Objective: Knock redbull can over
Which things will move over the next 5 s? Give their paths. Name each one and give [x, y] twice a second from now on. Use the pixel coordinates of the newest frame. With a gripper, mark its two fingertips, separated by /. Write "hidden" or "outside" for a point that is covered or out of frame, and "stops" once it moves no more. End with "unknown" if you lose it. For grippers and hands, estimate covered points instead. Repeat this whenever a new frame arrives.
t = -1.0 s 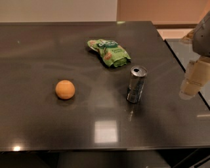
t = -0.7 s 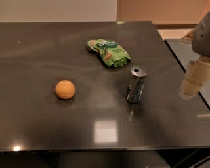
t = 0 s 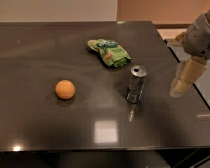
silver and blue Red Bull can: [136, 85] [136, 85] [136, 85] [136, 85] [136, 85] [137, 86] [143, 84] [149, 81] [153, 81] [154, 84] [156, 86]
robot gripper: [174, 95]/[168, 45] [160, 98]/[154, 51] [150, 101]/[144, 55] [144, 101]/[139, 61] [138, 94]/[136, 67] [136, 88]/[136, 70] [142, 85]/[141, 68] [147, 83]/[145, 66] [151, 83]/[148, 66] [151, 86]/[149, 69] [152, 89]/[149, 72]

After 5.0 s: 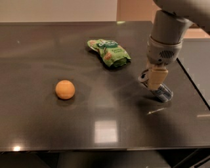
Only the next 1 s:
silver and blue Red Bull can: [156, 86] [150, 88] [145, 90]
robot gripper: [152, 89]/[149, 72] [154, 99]/[146, 71] [157, 110]/[142, 70]

